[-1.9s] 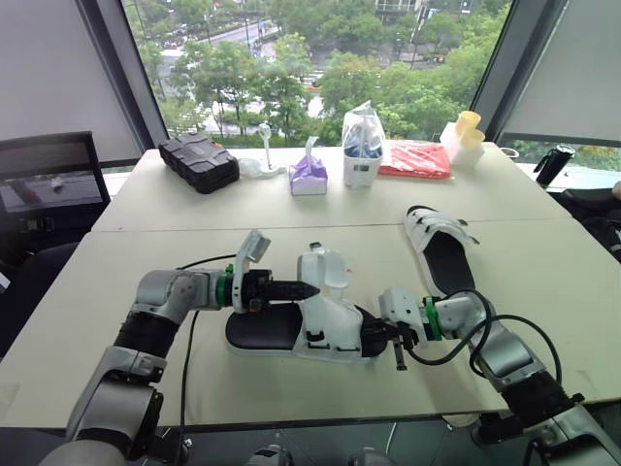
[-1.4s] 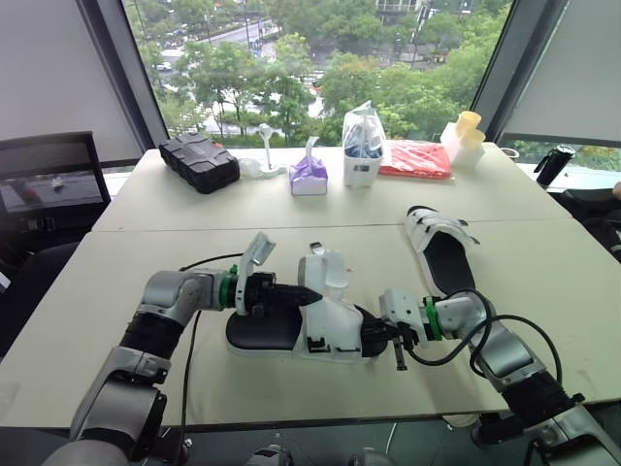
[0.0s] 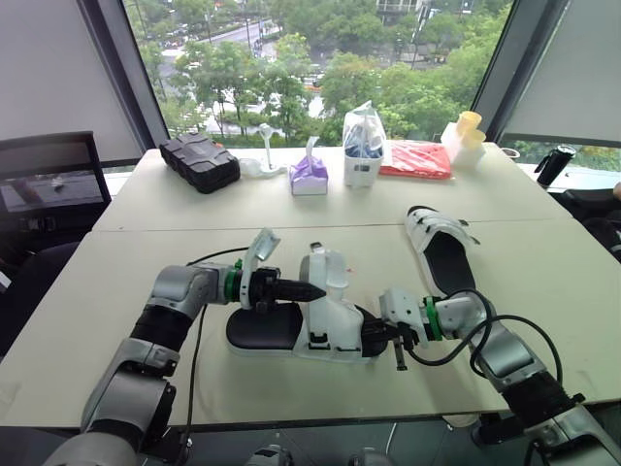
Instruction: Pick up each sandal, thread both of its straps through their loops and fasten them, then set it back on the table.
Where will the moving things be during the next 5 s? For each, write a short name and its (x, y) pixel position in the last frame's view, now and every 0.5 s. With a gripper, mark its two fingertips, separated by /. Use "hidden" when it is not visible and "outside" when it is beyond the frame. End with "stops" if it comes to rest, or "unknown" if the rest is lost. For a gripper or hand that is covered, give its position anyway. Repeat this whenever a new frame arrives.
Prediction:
left gripper: (326, 293)/(324, 295) (326, 295)/(325, 297) (327, 298)/(325, 300) (330, 297)/(328, 299) (327, 298)/(326, 300) (329, 296)/(327, 298) (329, 301)/(327, 303) (328, 308)/(326, 309) (327, 314)/(325, 315) (313, 340)/(313, 326) (296, 371)/(299, 338)

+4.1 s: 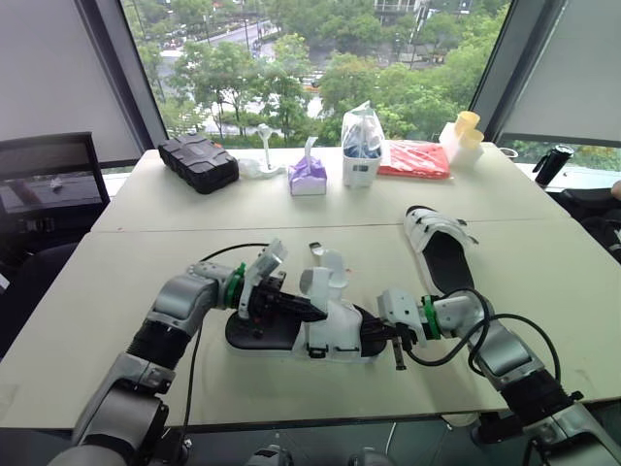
left gripper: (327, 316)/(325, 317) (310, 346)/(310, 328) (293, 377)/(296, 340) (308, 384)/(308, 342) (324, 382)/(322, 372) (323, 386)/(320, 385) (311, 400)/(309, 399) (295, 421)/(292, 419) (314, 341)/(311, 341) (327, 273)/(323, 277) (324, 266)/(315, 271)

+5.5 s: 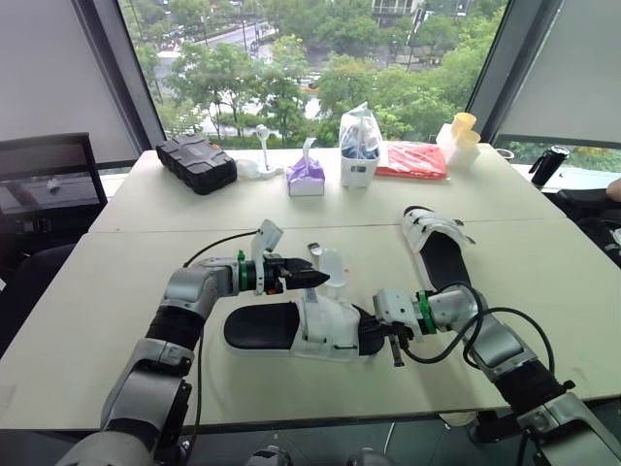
left gripper: (331, 277)/(313, 265) (322, 265)/(318, 267) (326, 246)/(322, 249) (325, 249)/(321, 252) (326, 270)/(318, 265) (310, 275)/(316, 283) (293, 257)/(313, 274) (302, 253)/(316, 262) (336, 273)/(332, 275) (368, 270)/(363, 273) (367, 237)/(362, 240)

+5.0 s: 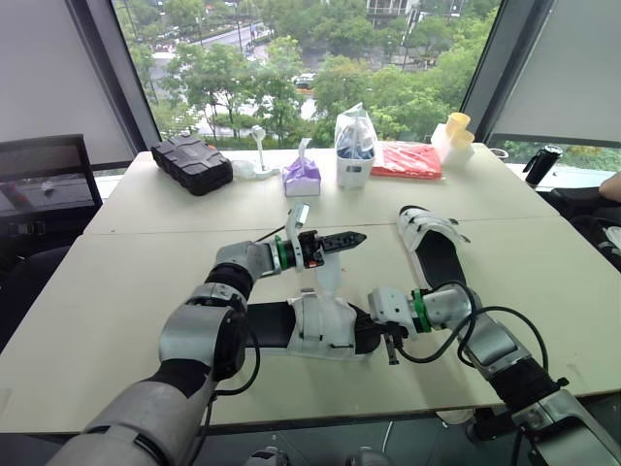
left gripper: (367, 237)/(362, 240) (363, 220)/(360, 222) (361, 232)/(358, 234) (359, 263)/(356, 264) (366, 340)/(370, 324) (360, 377)/(376, 326) (339, 378)/(353, 316) (317, 376)/(309, 339) (331, 406)/(315, 368) (359, 398)/(343, 369) (348, 385)/(345, 383)

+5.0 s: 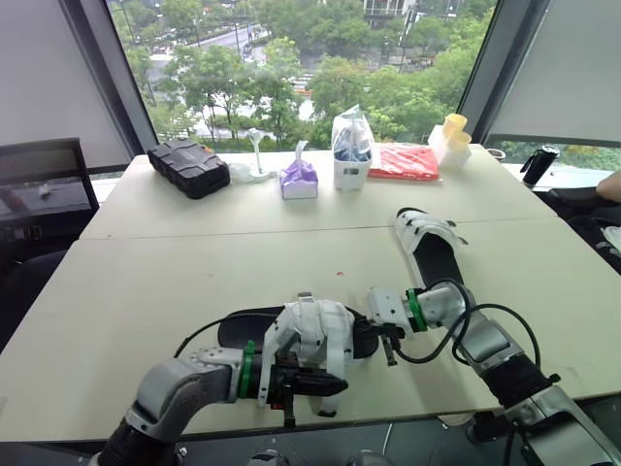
white and black sandal: (300, 331) (311, 333) (315, 335) (313, 336) (309, 334) stops
left gripper: (348, 385)/(345, 383) (353, 315)/(350, 317) (364, 317)/(361, 319) (360, 313)/(357, 315) (357, 305)/(354, 307) (356, 304)/(353, 306) (358, 317)/(355, 319) (355, 313)/(352, 315) stops
right gripper: (349, 331)/(349, 337) (362, 336)/(362, 342) (365, 339)/(365, 344) (363, 339)/(363, 345) (359, 338)/(359, 344) (356, 337)/(356, 342) stops

